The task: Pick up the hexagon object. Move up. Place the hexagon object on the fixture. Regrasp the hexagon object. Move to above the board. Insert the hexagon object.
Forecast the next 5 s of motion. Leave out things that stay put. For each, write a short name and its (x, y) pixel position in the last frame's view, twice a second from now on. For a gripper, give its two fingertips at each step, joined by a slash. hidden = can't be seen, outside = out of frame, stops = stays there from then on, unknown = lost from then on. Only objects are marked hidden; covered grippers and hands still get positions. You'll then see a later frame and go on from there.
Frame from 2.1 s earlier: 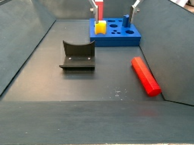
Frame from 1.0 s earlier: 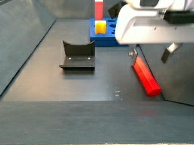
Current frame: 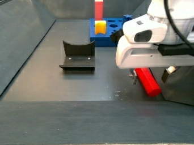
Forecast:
red hexagonal peg: (146, 76) (146, 76) (145, 76) (145, 76) (145, 72) (148, 66) (150, 60) (155, 50) (158, 38) (151, 25) (140, 18)
gripper: (135, 82)/(162, 81) (133, 85)/(159, 84) (141, 84)/(152, 83) (141, 83)/(153, 83) (142, 79)/(154, 79) (144, 72)/(156, 72) (146, 65)/(159, 65) (150, 55)/(164, 55) (155, 43)/(170, 43) (144, 27)/(159, 27) (130, 16)/(144, 17)

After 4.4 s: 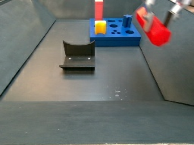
red hexagonal peg: (153, 26) (142, 20) (131, 13) (120, 8) (114, 10) (107, 13) (99, 14) (92, 15) (87, 15) (85, 20) (85, 33)
gripper: (149, 30)/(164, 30) (133, 18)/(146, 19) (123, 11)/(136, 12) (115, 11)/(128, 12) (107, 16)/(119, 16) (99, 17)/(112, 17) (91, 18)/(104, 18) (85, 18)/(97, 18) (80, 18)/(93, 18) (79, 24)/(91, 24) (79, 41)/(90, 41)

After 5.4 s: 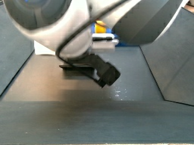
gripper: (78, 52)/(88, 52) (69, 54)/(91, 54) (66, 43)/(90, 43) (63, 29)/(89, 29) (59, 8)/(86, 7) outside outside outside outside outside outside

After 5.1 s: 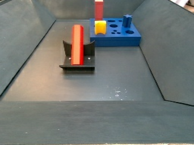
red hexagonal peg: (78, 45) (78, 45) (78, 45) (78, 42) (79, 36) (79, 24) (78, 11) (89, 2) hidden hidden (111, 1)
gripper: outside (66, 15)/(90, 13) (67, 28)/(90, 26) (73, 37)/(86, 36) (74, 28)/(84, 27) (73, 14)/(83, 13) outside outside outside outside outside

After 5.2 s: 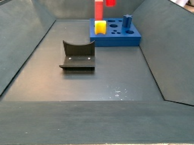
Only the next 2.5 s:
red hexagonal peg: (111, 1) (118, 4) (126, 8) (134, 14) (135, 14) (132, 17)
gripper: outside outside outside (131, 5)/(140, 5) (133, 5)/(142, 5) (128, 7)/(137, 8)

